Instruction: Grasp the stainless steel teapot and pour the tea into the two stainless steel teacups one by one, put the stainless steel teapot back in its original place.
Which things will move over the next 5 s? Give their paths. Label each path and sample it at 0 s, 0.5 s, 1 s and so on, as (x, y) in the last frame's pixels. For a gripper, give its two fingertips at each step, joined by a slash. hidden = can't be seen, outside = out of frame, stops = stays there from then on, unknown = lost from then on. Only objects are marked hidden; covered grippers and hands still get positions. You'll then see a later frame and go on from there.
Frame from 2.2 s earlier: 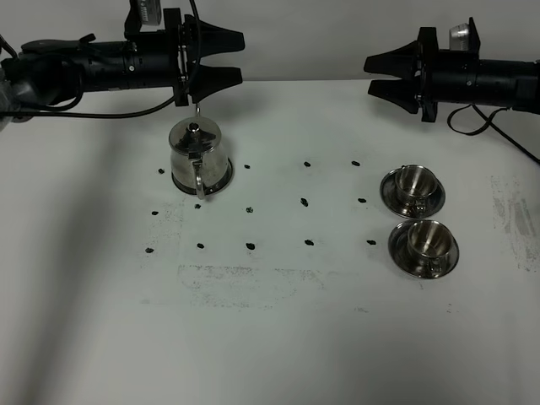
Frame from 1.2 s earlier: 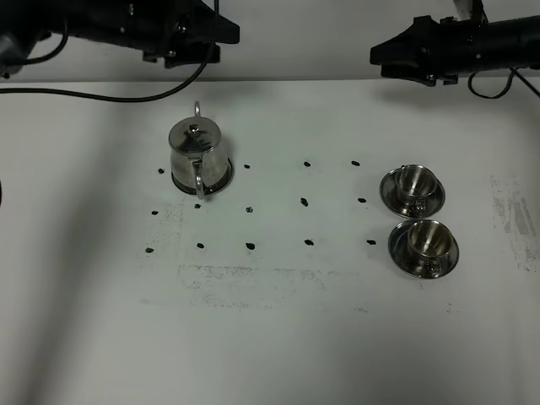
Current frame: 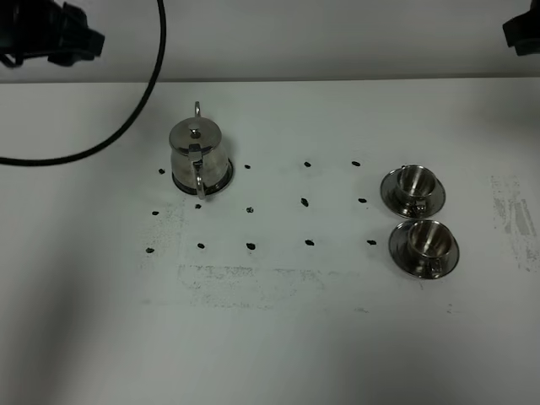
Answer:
left gripper: (84, 17)/(69, 20) (92, 47)/(77, 45) (118, 64)/(100, 59) (151, 88)/(134, 83) (162, 114)/(143, 107) (169, 125)/(150, 118) (176, 124)/(156, 117) (207, 130)/(184, 123) (230, 155)/(192, 148) (240, 159)/(195, 154) (221, 171)/(187, 165)

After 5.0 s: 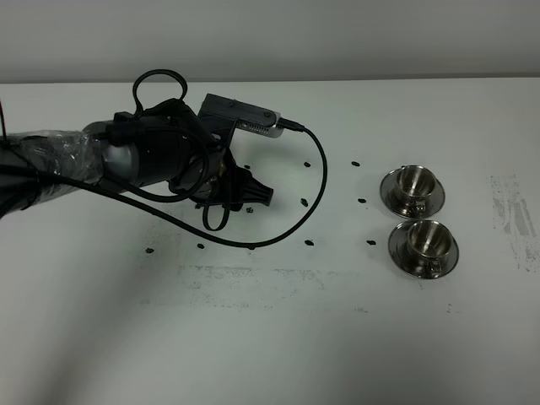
left gripper: (221, 171)/(187, 165) (193, 176)/(171, 166) (184, 188)/(156, 173) (164, 163)/(134, 147) (167, 158)/(142, 144) (173, 163)/(152, 150) (176, 170)/(157, 157) (180, 173)/(161, 161) (186, 175)/(166, 163) (188, 175)/(169, 164) (190, 175)/(173, 166)

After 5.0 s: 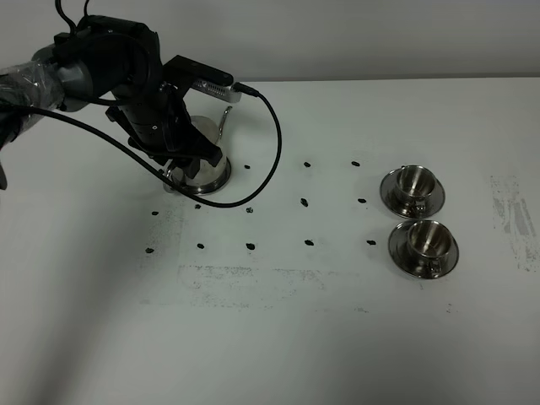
stainless steel teapot: (201, 154) (201, 153) (204, 146) (228, 130) (288, 116) (327, 130) (333, 130) (336, 132) (341, 137) (345, 140) (348, 142)
left gripper: (191, 175)/(173, 165) (183, 175)/(175, 169) (185, 170)/(177, 165) (206, 154)/(199, 149) (262, 139)/(256, 133) (290, 143)/(287, 135) (294, 137)/(292, 129) (295, 135)/(294, 127) (300, 137)/(299, 130) (305, 137)/(304, 129) (309, 135)/(310, 127)

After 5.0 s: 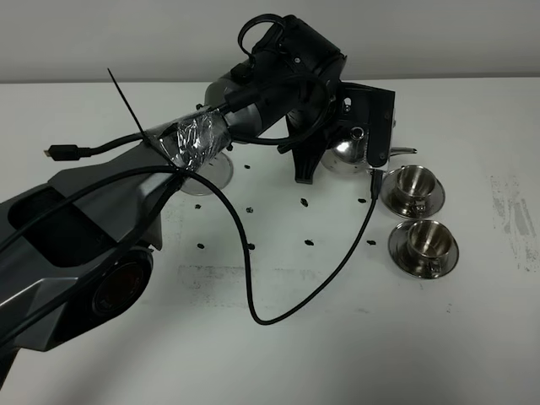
stainless steel teapot: (348, 142) (345, 137) (345, 132) (351, 131) (352, 128) (355, 126) (360, 127) (360, 126) (365, 127) stops
left gripper: (309, 135)/(310, 127) (307, 129)/(308, 121) (308, 121)/(311, 114) (315, 116)/(318, 110) (317, 112)/(320, 105) (321, 109)/(325, 102) (327, 108)/(331, 102) (328, 105)/(333, 100) (334, 106)/(339, 100) stops

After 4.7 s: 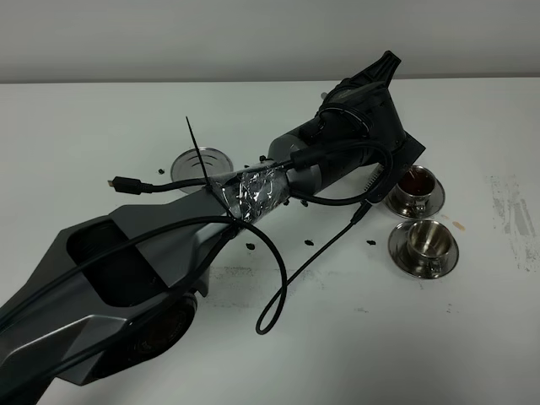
stainless steel teapot: (367, 127) (363, 129) (359, 133) (360, 128) (348, 132) (344, 147) (343, 153) (338, 165) (343, 181) (355, 190) (362, 191)
left gripper: (336, 105)/(342, 100) (331, 109)/(336, 103) (325, 115)/(329, 109) (322, 122)/(323, 114) (313, 141)/(310, 134) (312, 166)/(307, 159) (311, 174)/(306, 167) (300, 178)/(296, 171) (301, 178)/(301, 171) (313, 178)/(315, 171) (322, 175)/(325, 167)

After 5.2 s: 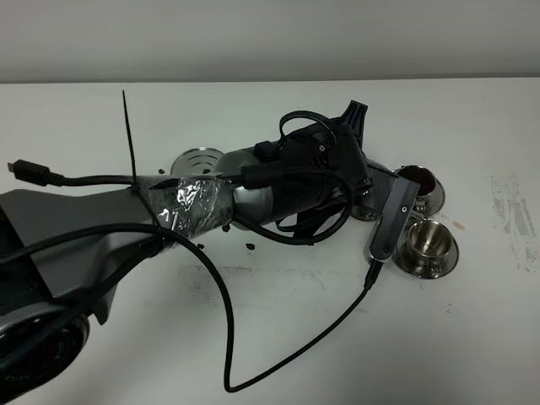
stainless steel teapot: (363, 190) (371, 193) (372, 187) (377, 183) (378, 185) (379, 181) (381, 178) (382, 177) (378, 183) (377, 189) (389, 195)
left gripper: (324, 172)/(327, 165) (334, 172)/(339, 165) (338, 162)/(343, 156) (343, 155)/(349, 150) (344, 158)/(350, 152) (347, 151)/(353, 146) (350, 148)/(356, 143) (351, 147)/(356, 142) (344, 156)/(350, 151) (339, 168)/(344, 161) (348, 187)/(349, 180)

